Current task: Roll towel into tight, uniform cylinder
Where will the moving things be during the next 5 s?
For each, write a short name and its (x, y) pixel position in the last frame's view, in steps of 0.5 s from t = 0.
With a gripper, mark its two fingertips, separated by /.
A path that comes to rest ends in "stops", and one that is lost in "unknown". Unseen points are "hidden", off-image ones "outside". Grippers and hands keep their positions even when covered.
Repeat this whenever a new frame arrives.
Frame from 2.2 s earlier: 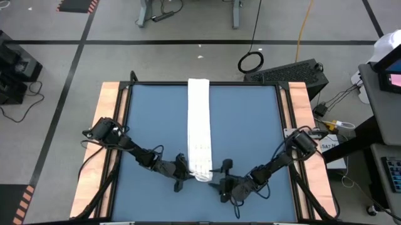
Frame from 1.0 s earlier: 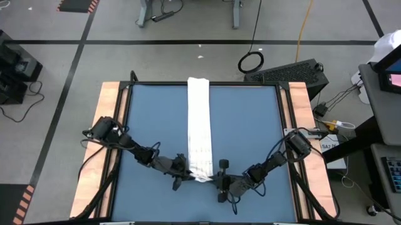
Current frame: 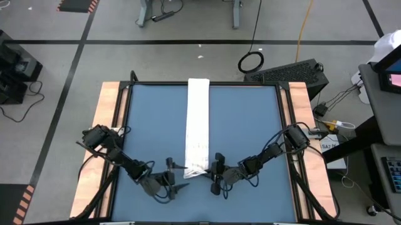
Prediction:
robot's left gripper: (188, 169)/(189, 184) (190, 169)/(190, 182) (192, 173)/(192, 174) (192, 182)/(192, 183) (195, 186)/(194, 187) (194, 183)/(195, 184) (195, 182)/(195, 182) (194, 182)/(194, 182) (194, 180)/(194, 181) (194, 177)/(195, 179) (192, 173)/(193, 178)
robot's right gripper: (201, 173)/(201, 173) (200, 172)/(200, 172) (200, 174)/(200, 173) (201, 183)/(201, 181) (209, 190)/(209, 180) (211, 196)/(210, 187) (206, 190)/(206, 181) (205, 187)/(204, 177) (204, 184)/(204, 175) (204, 181)/(204, 178) (205, 182)/(205, 180)

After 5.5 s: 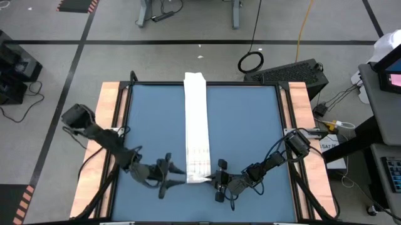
robot's left gripper: (187, 173)/(186, 182) (196, 180)/(196, 195) (197, 178)/(198, 194) (196, 175)/(197, 189) (195, 176)/(197, 186) (194, 180)/(195, 183) (196, 185)/(197, 187) (197, 184)/(198, 185) (197, 184)/(198, 185) (196, 184)/(197, 186) (193, 178)/(194, 187)
robot's right gripper: (205, 182)/(205, 181) (205, 182)/(205, 180) (205, 182)/(205, 180) (205, 182)/(205, 180) (205, 182)/(205, 180) (204, 186)/(204, 180) (208, 194)/(207, 185) (207, 192)/(206, 183) (206, 189)/(206, 180) stops

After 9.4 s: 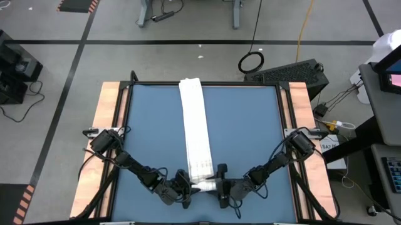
robot's left gripper: (196, 189)/(197, 192) (196, 189)/(197, 192) (196, 189)/(197, 192) (195, 188)/(197, 196) (190, 186)/(191, 200) (194, 185)/(194, 199) (195, 184)/(195, 197) (192, 186)/(192, 188) stops
robot's right gripper: (205, 191)/(205, 179) (206, 195)/(205, 183) (206, 193)/(205, 183) (206, 190)/(206, 185) (205, 192)/(205, 186) (204, 193)/(204, 188) (204, 193)/(204, 189) (204, 193)/(204, 186) (208, 201)/(206, 189) (205, 197)/(204, 186) (204, 194)/(203, 182)

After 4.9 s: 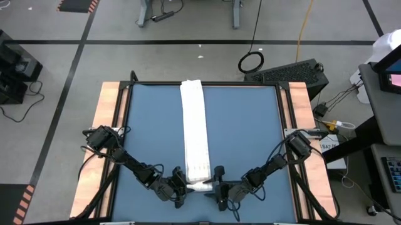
robot's left gripper: (192, 187)/(193, 190) (192, 183)/(193, 188) (186, 179)/(187, 190) (192, 185)/(192, 197) (193, 183)/(194, 196) (193, 180)/(194, 193) (193, 181)/(194, 192) (194, 188)/(194, 192) stops

